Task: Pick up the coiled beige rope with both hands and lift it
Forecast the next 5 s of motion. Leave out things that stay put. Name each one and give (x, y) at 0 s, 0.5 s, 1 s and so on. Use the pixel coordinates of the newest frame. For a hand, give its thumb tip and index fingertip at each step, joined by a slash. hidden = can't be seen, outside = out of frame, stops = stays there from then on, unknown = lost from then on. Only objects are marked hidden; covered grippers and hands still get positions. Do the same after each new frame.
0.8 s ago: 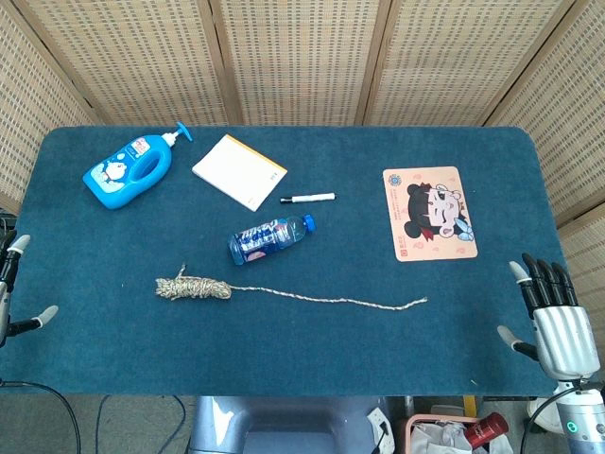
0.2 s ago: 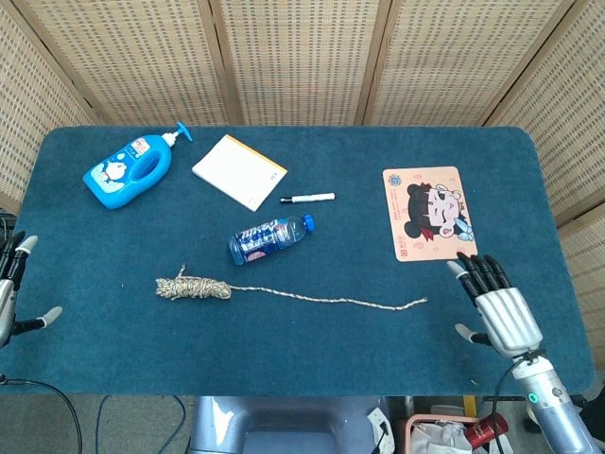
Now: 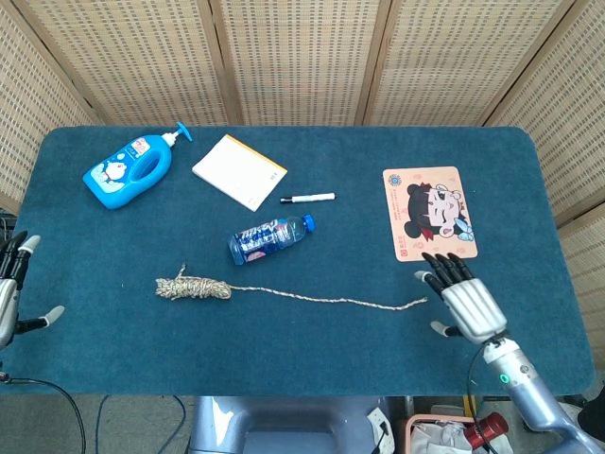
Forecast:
coiled beige rope: (216, 288) (216, 288) (216, 288) (216, 288) (216, 288) (216, 288) (216, 288) (216, 288) (216, 288) (215, 286) (229, 264)
left robot hand: (62, 307)/(39, 236) (64, 305)/(41, 235) (67, 305)/(44, 235) (68, 305)/(46, 235) (70, 305)/(50, 236) (89, 304)/(79, 236) (125, 304)/(128, 242) (158, 303)/(169, 254) (178, 303)/(189, 268) (187, 298)/(194, 269) (204, 271)/(208, 246)
right robot hand: (432, 323)/(416, 274) (405, 318)/(393, 288) (389, 315)/(381, 300) (388, 312)/(384, 303) (386, 309)/(384, 304) stops

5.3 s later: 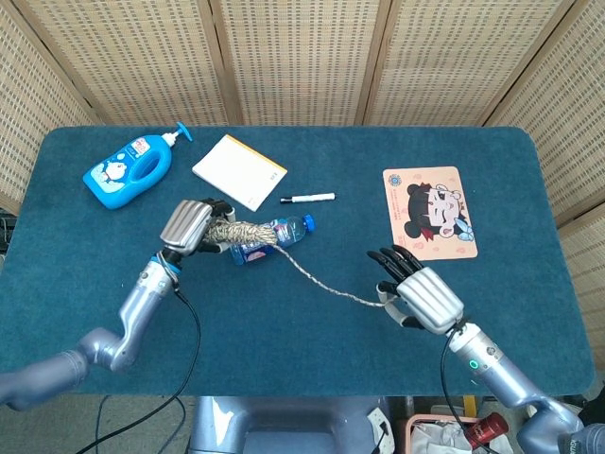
coiled beige rope: (251, 236) (287, 233) (310, 243) (315, 256) (312, 273) (306, 281) (303, 256) (303, 227) (309, 215) (309, 215) (308, 221)
left robot hand: (230, 244)/(233, 219) (271, 239)/(273, 215) (297, 248)/(302, 226) (300, 262)/(309, 239) (297, 281)/(309, 261) (288, 291)/(300, 269) (289, 267)/(294, 242) (294, 238)/(292, 211) (302, 225)/(299, 198) (301, 224)/(297, 198) (298, 231)/(295, 202)
right robot hand: (386, 305)/(384, 301) (367, 299)/(364, 295) (337, 269)/(334, 263) (323, 217)/(321, 211) (335, 168)/(333, 162) (365, 158)/(365, 153) (375, 190)/(375, 184) (374, 228)/(374, 223) (365, 266)/(365, 260) (368, 301)/(363, 285) (398, 330)/(378, 273)

